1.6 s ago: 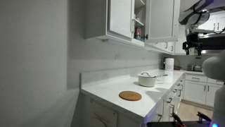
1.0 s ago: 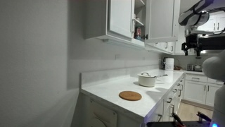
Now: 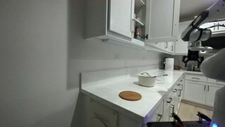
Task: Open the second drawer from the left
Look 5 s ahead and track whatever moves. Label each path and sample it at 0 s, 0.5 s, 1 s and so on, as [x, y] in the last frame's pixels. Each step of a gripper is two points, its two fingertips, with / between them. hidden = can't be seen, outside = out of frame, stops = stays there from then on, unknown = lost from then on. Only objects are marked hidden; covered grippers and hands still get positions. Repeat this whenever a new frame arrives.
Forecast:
gripper: [197, 68]/[186, 67] [202, 75]/[190, 74] [199, 82]/[188, 82] [189, 89]/[179, 88] [184, 90]/[175, 89] [184, 93]/[175, 92] [183, 96]/[175, 94] [181, 97]/[173, 95] [180, 97]/[172, 94] [180, 97]/[172, 95] [180, 100]/[171, 98]

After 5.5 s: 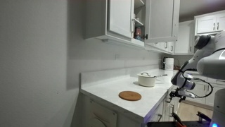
white-fronted wooden drawer: [168, 101] [168, 101] [168, 101] [168, 101] [168, 101] [168, 101] [168, 101] [169, 101] [171, 102] [174, 103] [180, 105]
gripper: [179, 102]/[171, 100] [178, 102]/[170, 100] [177, 102]/[170, 100] [173, 101]/[170, 100] [173, 101]/[170, 100] [174, 101]/[171, 100] [174, 101]/[171, 100] [177, 102]/[174, 101] [181, 103]/[178, 102] [190, 105]/[186, 103] [201, 108]/[197, 106]

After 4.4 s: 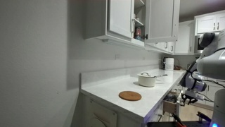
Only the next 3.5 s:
white-fronted wooden drawer: [173, 103] [179, 105] [185, 106] [189, 107] stops
gripper: [188, 104]/[185, 103] [198, 107]/[194, 106] [216, 112]/[211, 110] outside outside outside/[223, 79] outside/[217, 66] outside/[217, 66]

